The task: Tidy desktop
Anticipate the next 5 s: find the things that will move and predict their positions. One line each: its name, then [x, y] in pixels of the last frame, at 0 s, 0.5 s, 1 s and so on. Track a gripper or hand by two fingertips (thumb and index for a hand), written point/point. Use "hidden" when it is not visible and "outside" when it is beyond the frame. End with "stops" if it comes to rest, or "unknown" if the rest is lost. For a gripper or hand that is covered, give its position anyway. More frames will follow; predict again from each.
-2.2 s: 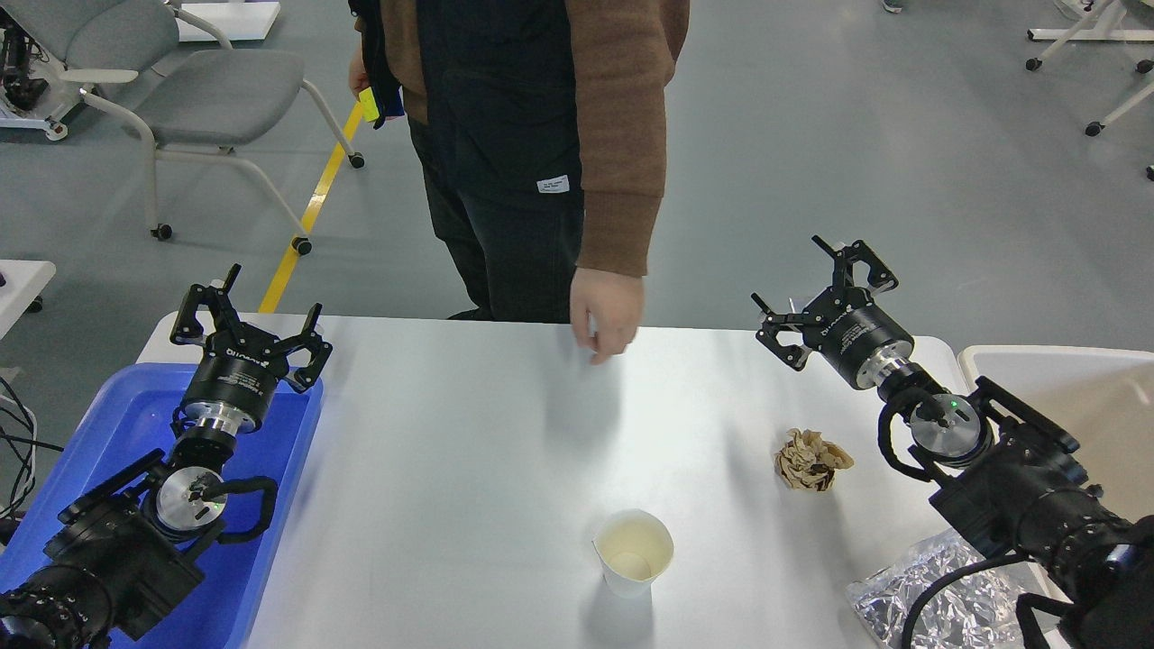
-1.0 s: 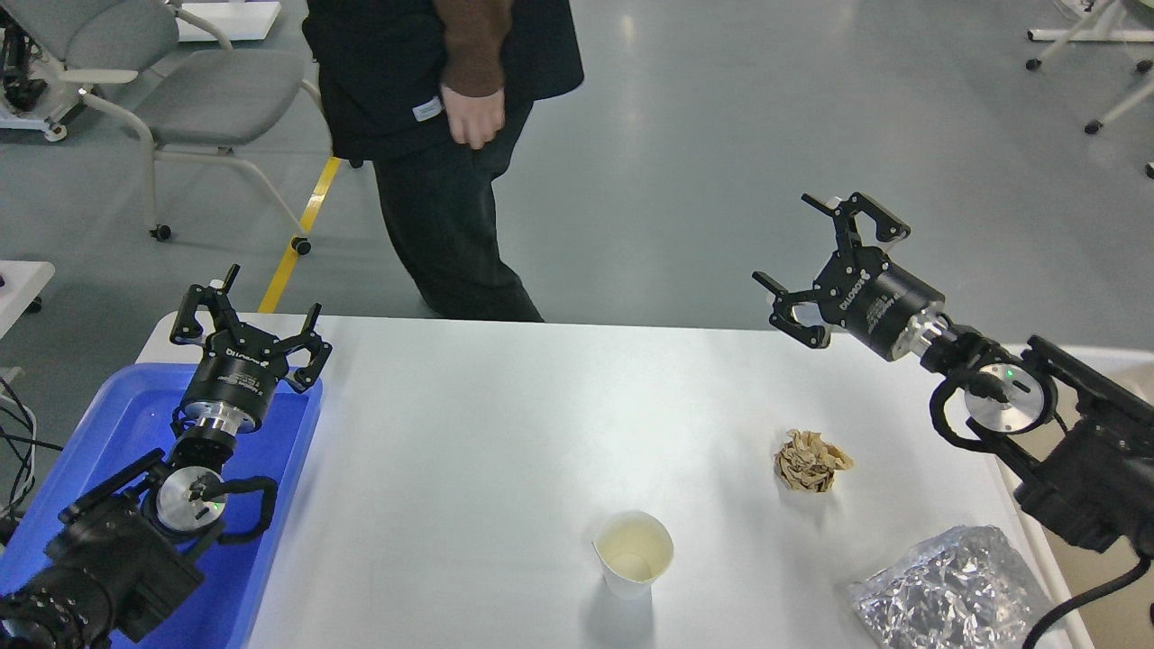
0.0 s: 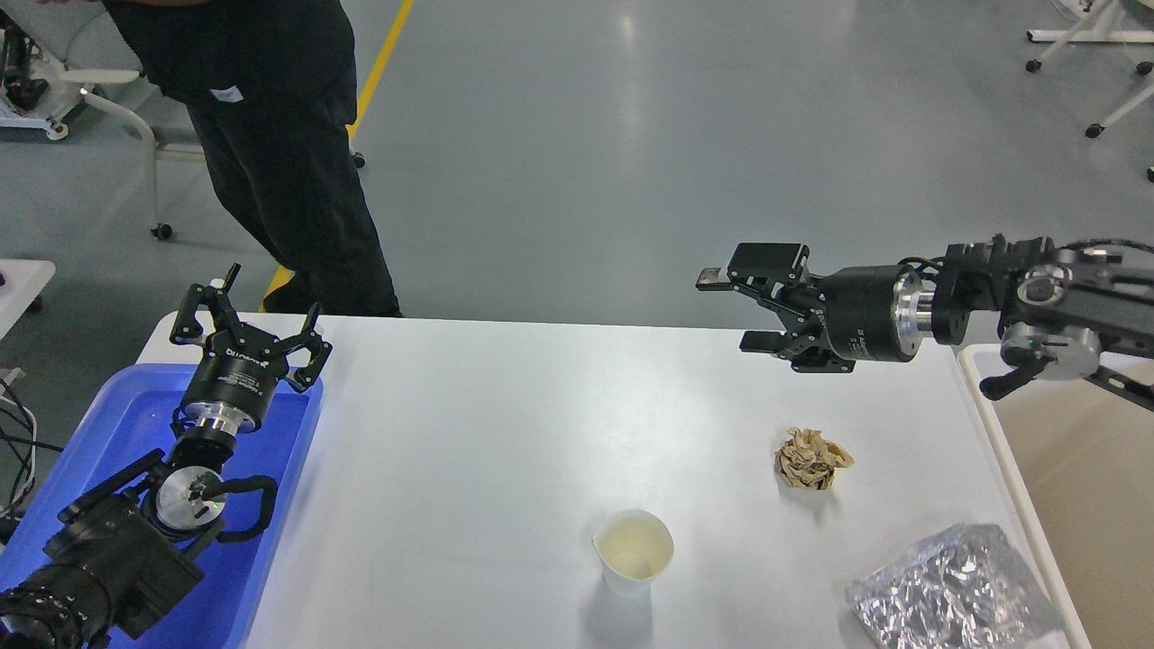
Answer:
white paper cup: [633, 552] [633, 552] [633, 552] [633, 552] [633, 552] [633, 552] [633, 552] [633, 552] [633, 551] [635, 543] [647, 519]
robot's right gripper: [698, 273]/[740, 326] [698, 342]/[762, 369] [640, 388]/[714, 396] [603, 441]/[678, 438] [613, 481]/[687, 479] [616, 509]/[688, 509] [618, 515]/[686, 516] [624, 516]/[682, 516] [630, 521]/[677, 520] [655, 513]/[655, 513] [654, 508]/[654, 508]

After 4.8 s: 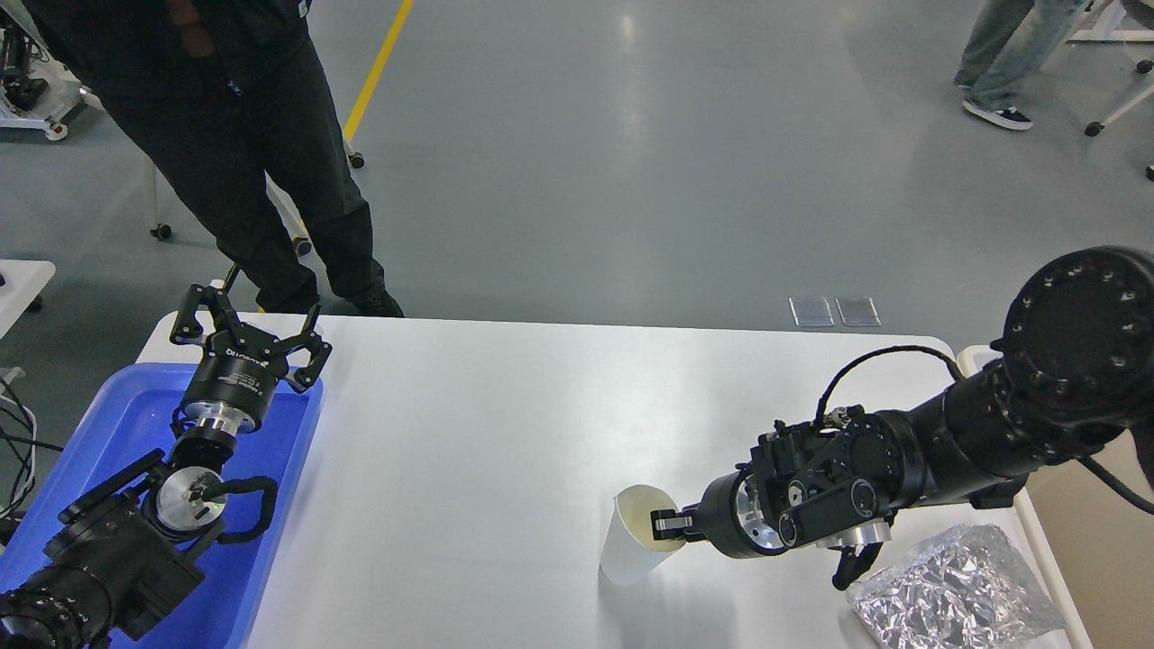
white paper cup: [638, 534] [691, 466] [762, 379] [925, 314] [1074, 316] hidden hidden hidden hidden hidden hidden
multicolored puzzle cube: hidden hidden hidden hidden hidden hidden [355, 34] [339, 57] [239, 4] hidden [238, 2]
gray wheeled chair: [189, 101] [189, 101] [189, 101] [189, 101] [189, 101] [189, 101] [189, 102] [189, 105] [186, 105] [195, 103] [222, 97]
hand on the left: outside outside outside outside outside [332, 105]/[323, 123] [319, 111]/[316, 129] [310, 103]/[312, 116] [251, 10]/[261, 14] [243, 0]/[254, 6] [230, 2]/[242, 14]
hand on the right: outside outside outside outside outside outside [348, 22]/[372, 30] [330, 46]/[356, 57] [255, 3]/[266, 11] outside [247, 2]/[246, 13]
robot's right gripper: [654, 511]/[654, 511] [677, 467]/[677, 467] [720, 358]/[720, 358] [966, 293]/[966, 293] [1129, 326]/[1129, 326] outside outside outside outside outside [1048, 204]/[985, 259]

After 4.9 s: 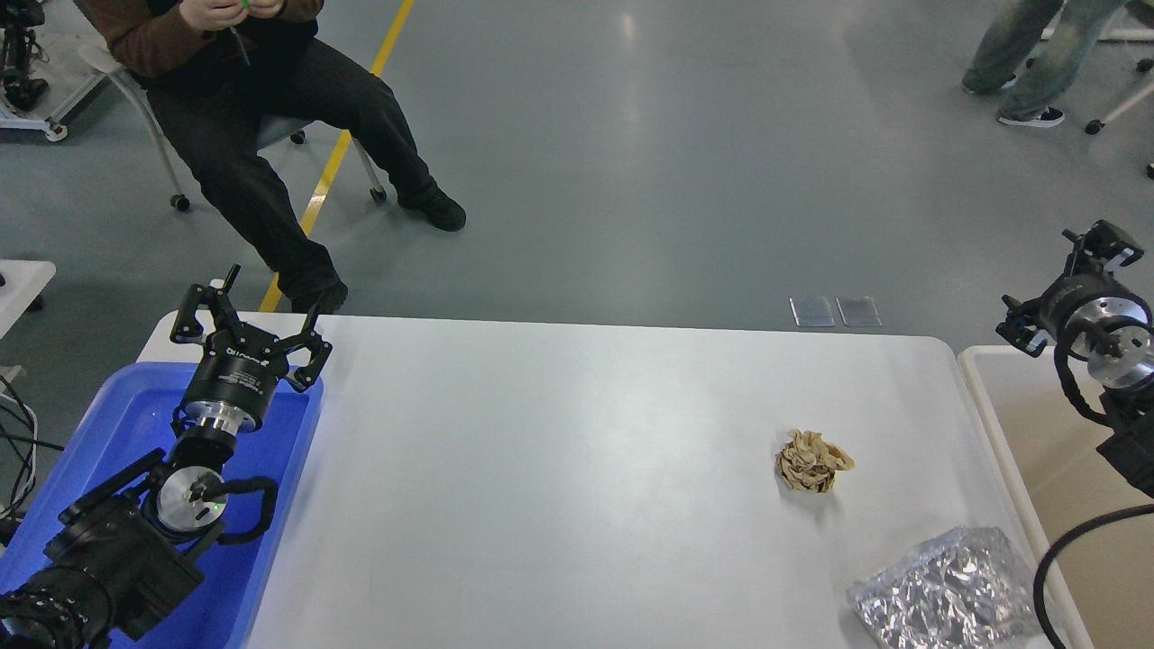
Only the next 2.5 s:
multicolored puzzle cube: [243, 2] [197, 7] [216, 12] [223, 11] stops
hand on the left: [236, 2]/[247, 13] [184, 4]/[208, 27] [202, 7]/[223, 38] [207, 6]/[229, 35] stops
hand on the right: [252, 2]/[251, 13] [206, 2]/[215, 14] [230, 4]/[227, 27] [239, 2]/[233, 23] stops
robot's right gripper: [1067, 222]/[1006, 278] [937, 132]/[871, 191] [893, 129]/[827, 189] [827, 140]/[760, 193] [772, 170]/[709, 219] [746, 192]/[684, 238]

